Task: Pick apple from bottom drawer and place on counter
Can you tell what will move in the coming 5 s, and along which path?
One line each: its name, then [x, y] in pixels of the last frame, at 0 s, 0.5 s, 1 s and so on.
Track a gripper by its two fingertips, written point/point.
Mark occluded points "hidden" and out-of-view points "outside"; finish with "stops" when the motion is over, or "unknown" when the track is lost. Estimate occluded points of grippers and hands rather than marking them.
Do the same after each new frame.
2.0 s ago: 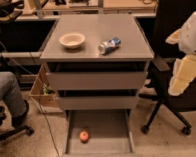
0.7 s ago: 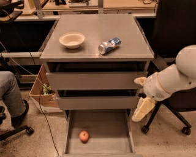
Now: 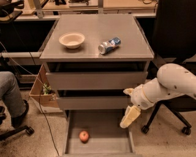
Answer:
robot gripper: [122, 126]/[124, 91] [113, 131]/[117, 97] [107, 135]/[111, 103] [104, 139]/[106, 109] [100, 144]/[103, 115] [97, 143]/[101, 116] [95, 142]/[99, 117] [92, 142]/[100, 119] [89, 142]/[97, 121] [85, 142]/[94, 123] [82, 141]/[89, 126]

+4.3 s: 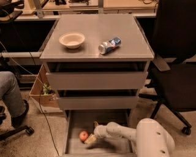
red apple: [84, 136] [82, 135] [81, 133] [79, 132] [78, 131] [79, 133] [79, 136] [78, 137] [79, 140] [81, 144] [83, 148]
robot gripper: [85, 143]/[95, 122] [83, 141]/[91, 125] [81, 140]/[87, 128] [79, 138]/[84, 129] [79, 137]/[83, 127] [79, 138]/[84, 129] [80, 141]/[84, 132] [80, 142]/[83, 133] [79, 144]/[83, 132] [78, 146]/[83, 130] [77, 149]/[83, 128]

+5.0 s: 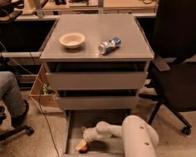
red apple: [83, 148] [85, 148] [87, 147] [89, 147] [90, 146] [90, 146] [89, 145] [87, 143] [88, 144] [88, 145] [88, 143]
robot gripper: [77, 149]/[83, 128] [78, 150]/[84, 128] [79, 151]/[86, 129] [80, 152]/[87, 130] [83, 151]/[89, 130] [84, 151]/[91, 129] [85, 151]/[91, 129] [85, 152]/[91, 129] [84, 152]/[90, 130] [83, 152]/[89, 132] [83, 151]/[86, 137]

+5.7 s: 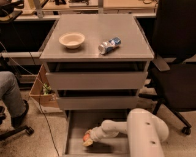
red apple: [88, 139] [96, 133] [111, 126] [117, 122] [121, 117] [125, 109] [131, 99] [138, 85] [143, 74] [148, 64] [153, 54]
robot gripper: [83, 144]/[85, 134] [91, 138]/[93, 127] [105, 130]/[108, 120] [111, 126]/[115, 115] [114, 121]/[118, 110] [118, 113]/[123, 102] [123, 103]/[129, 92] [129, 89]/[136, 77] [134, 78]/[141, 65] [138, 68]/[146, 55] [143, 59]/[151, 45]

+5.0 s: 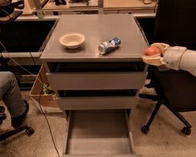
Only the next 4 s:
red apple: [153, 54] [152, 43] [144, 37] [137, 37] [133, 40] [131, 42] [128, 43] stops
robot gripper: [143, 59]/[151, 45] [141, 47]/[149, 34] [134, 41]/[142, 29] [127, 41]/[135, 29] [124, 43]/[131, 32] [122, 45]/[130, 35] [120, 48]/[131, 36] [121, 54]/[140, 33] [124, 54]/[144, 32]

